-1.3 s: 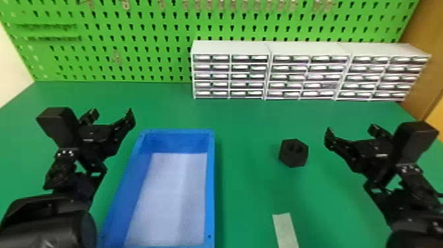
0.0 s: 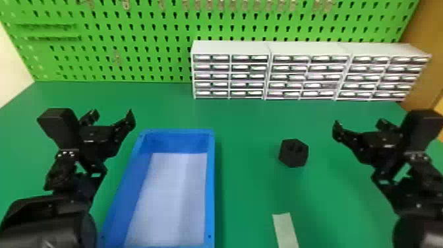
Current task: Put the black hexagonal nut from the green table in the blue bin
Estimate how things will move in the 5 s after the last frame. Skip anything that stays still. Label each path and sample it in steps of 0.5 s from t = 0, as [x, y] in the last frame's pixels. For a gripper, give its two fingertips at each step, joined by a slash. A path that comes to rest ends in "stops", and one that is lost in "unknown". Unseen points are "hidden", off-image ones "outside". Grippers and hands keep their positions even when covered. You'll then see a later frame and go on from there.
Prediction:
robot's left gripper: [96, 111]/[129, 110] [98, 110]/[131, 110] [99, 110]/[131, 110] [100, 111]/[132, 111] [100, 111]/[133, 111] [102, 110]/[134, 111] [103, 110]/[135, 111] stops
robot's right gripper: [338, 120]/[378, 119] [343, 105]/[382, 105] [343, 95]/[380, 97] [332, 103]/[365, 106] [316, 111]/[346, 116] [304, 116]/[332, 120] [303, 126]/[331, 132] [305, 141]/[332, 147] [305, 148]/[332, 155] [306, 152]/[333, 160] [306, 158]/[333, 166]

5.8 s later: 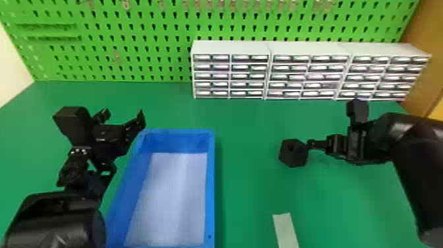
black hexagonal nut: [293, 153] [293, 153] [293, 153] [294, 154] [298, 156] [299, 150] [297, 136] [295, 122] [293, 105] [290, 93] [285, 91]
robot's left gripper: [108, 110]/[140, 110] [112, 109]/[143, 110] [116, 108]/[147, 109] stops
robot's right gripper: [307, 148]/[335, 155] [308, 147]/[335, 153] [303, 145]/[329, 151] [297, 152]/[323, 159] [302, 157]/[314, 160] [304, 158]/[312, 160] [304, 148]/[311, 150] [301, 130]/[309, 131] [296, 103]/[304, 104] [293, 91]/[301, 91] [289, 90]/[297, 90]

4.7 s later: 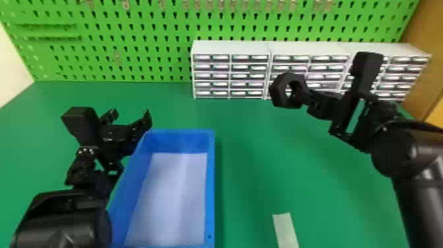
black hexagonal nut: [288, 91] [283, 92] [277, 93] [262, 94] [234, 103] [206, 112] [191, 126] [179, 140] [176, 161] [179, 174] [180, 176]
robot's right gripper: [291, 90]/[299, 90] [288, 90]/[296, 90] [280, 91]/[288, 91] [264, 92]/[272, 92] [237, 98]/[245, 98] [207, 110]/[215, 109] [183, 133]/[190, 131] [181, 137]/[188, 135] [179, 139]/[201, 133] [188, 135]/[212, 129] [216, 115]/[241, 110]

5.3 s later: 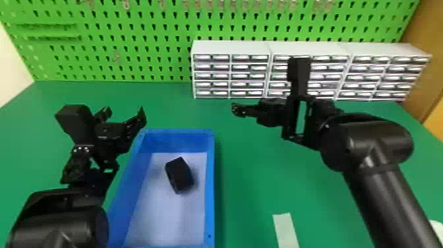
robot's right gripper: [232, 105]/[258, 101] [266, 94]/[294, 92] [309, 90]/[342, 91] [336, 103]/[375, 103] [341, 123]/[382, 123] [340, 135]/[382, 133] [335, 136]/[377, 133] stops

